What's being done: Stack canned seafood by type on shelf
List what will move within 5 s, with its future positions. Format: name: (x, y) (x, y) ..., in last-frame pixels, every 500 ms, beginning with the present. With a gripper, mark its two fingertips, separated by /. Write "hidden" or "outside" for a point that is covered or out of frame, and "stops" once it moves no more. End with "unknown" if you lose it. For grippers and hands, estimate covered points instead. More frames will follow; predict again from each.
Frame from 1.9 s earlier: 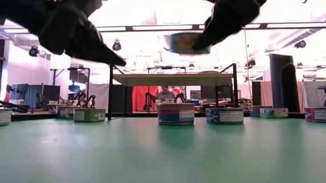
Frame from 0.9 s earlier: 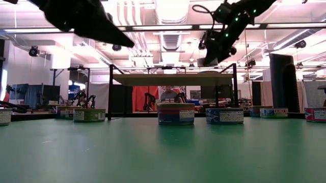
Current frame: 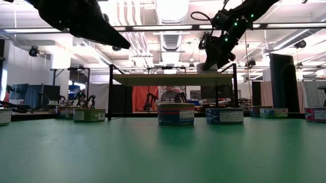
light blue tuna can: (207, 68) (203, 65) (186, 55) (186, 55) (185, 55) (185, 55) (186, 55) (186, 58) stops
light blue tuna can: (208, 75) (203, 74) (186, 69) stops
robot's left gripper: (129, 46)/(128, 45) (126, 49)/(125, 49) (127, 45)/(126, 44) (142, 35)/(141, 34) (158, 34)/(159, 34) (162, 42)/(163, 42) (180, 47)/(181, 46) (185, 45)/(184, 44) stops
robot's right gripper: (203, 73)/(211, 74) (198, 71)/(205, 75) (184, 58)/(187, 64) (186, 52)/(184, 57) (187, 56)/(182, 60) (189, 57)/(181, 62) (192, 59)/(182, 64) (192, 66)/(182, 70) (192, 66)/(181, 70) (195, 65)/(183, 69) (193, 65)/(180, 69)

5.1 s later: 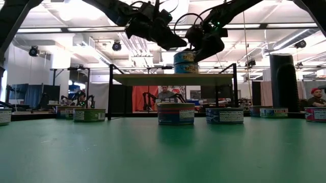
robot's left gripper: (186, 44)/(186, 43) (187, 45)/(186, 44) (188, 43)/(188, 42) (187, 46)/(187, 45) (185, 56)/(185, 56) (188, 64)/(188, 63) (188, 59)/(188, 58) (191, 58)/(191, 57) (189, 67)/(189, 66) stops
robot's right gripper: (192, 66)/(181, 70) (193, 68)/(182, 71) (193, 67)/(183, 71) (191, 67)/(182, 71) (191, 67)/(181, 71) (192, 69)/(183, 73) (191, 68)/(182, 72) (191, 68)/(181, 71) (190, 68)/(181, 71) (191, 70)/(184, 74) (192, 71)/(185, 75)

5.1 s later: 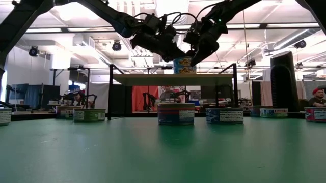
light blue tuna can: (185, 63) (185, 63) (184, 63) (184, 62) (183, 62) (183, 62) (187, 63) (193, 65) (199, 67) (204, 68) (207, 69)
light blue tuna can: (185, 71) (185, 71) (185, 71) (184, 71) (183, 71) (183, 71) (187, 72) (193, 74) hidden hidden hidden
robot's left gripper: (188, 68)/(188, 67) (188, 68)/(188, 67) (188, 68)/(188, 67) (187, 62)/(188, 61) (177, 40)/(176, 37) (159, 35)/(154, 29) (147, 33)/(143, 30) (145, 41)/(141, 38) (141, 51)/(138, 47) (141, 50)/(138, 46) (145, 48)/(142, 45)
robot's right gripper: (193, 71)/(185, 75) (196, 77)/(192, 81) (197, 80)/(193, 82) (197, 62)/(194, 64) (182, 43)/(181, 50) (179, 47)/(179, 52) (179, 60)/(179, 63) (189, 68)/(189, 68) (201, 73)/(201, 73) (205, 74)/(205, 74) (206, 63)/(206, 63)

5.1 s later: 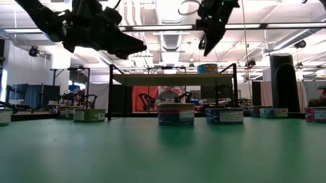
blue and pink salmon can: (176, 114) (176, 114) (176, 114) (177, 114) (180, 116) (183, 116) (183, 116) (183, 116) (183, 116) (184, 112) (184, 107)
robot's left gripper: (146, 47)/(142, 43) (132, 23)/(125, 15) (106, 6)/outside (114, 6)/outside (104, 28)/(89, 11) (114, 85)/(101, 78) (139, 107)/(135, 108) (147, 122)/(144, 129) (157, 127)/(154, 136) (173, 126)/(170, 134) (182, 115)/(181, 118)
robot's right gripper: (203, 58)/(203, 58) (193, 34)/(192, 35) (187, 72)/(187, 72) (164, 106)/(164, 106) (157, 106)/(157, 106) (218, 108)/(218, 108) (229, 114)/(229, 114) (209, 109)/(209, 109) (219, 123)/(219, 123) (194, 120)/(194, 120) (199, 128)/(199, 128)

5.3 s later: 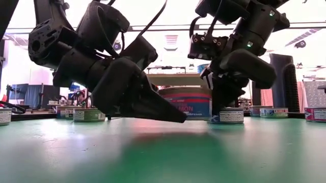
blue and pink salmon can: (185, 104) (183, 101) (165, 97) (151, 53) (155, 62) (160, 68) (162, 69) (151, 70) (146, 71) stops
robot's left gripper: (183, 113)/(184, 113) (189, 112)/(193, 112) (164, 99)/(161, 105) (155, 62)/(154, 60) (158, 67)/(160, 67) (163, 77)/(162, 75) (153, 78)/(151, 76) (145, 63)/(143, 58) (145, 49)/(147, 48) (146, 61)/(147, 62) (151, 70)/(152, 70)
robot's right gripper: (194, 125)/(194, 125) (188, 122)/(188, 122) (201, 85)/(201, 85) (154, 31)/(154, 31) (153, 48)/(153, 48) (159, 69)/(159, 69) (161, 73)/(161, 73) (151, 73)/(151, 73) (148, 48)/(148, 48) (173, 32)/(173, 32) (177, 43)/(177, 43)

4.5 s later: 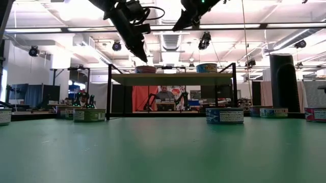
blue and pink salmon can: (146, 71) (147, 71) (143, 72) (139, 73) (135, 72) stops
robot's left gripper: (146, 61)/(147, 62) (151, 70)/(152, 70) (138, 74)/(138, 74) (137, 74)/(138, 74) (133, 72)/(134, 72) (137, 53)/(137, 52) (118, 20)/(117, 19) (26, 47)/(25, 44) outside (87, 20)/(84, 19) (72, 63)/(72, 64)
robot's right gripper: (173, 32)/(173, 32) (177, 43)/(177, 43) (178, 49)/(178, 49) (178, 50)/(178, 50) (179, 51)/(179, 51) (176, 48)/(176, 48) (167, 19)/(167, 19) outside outside outside outside

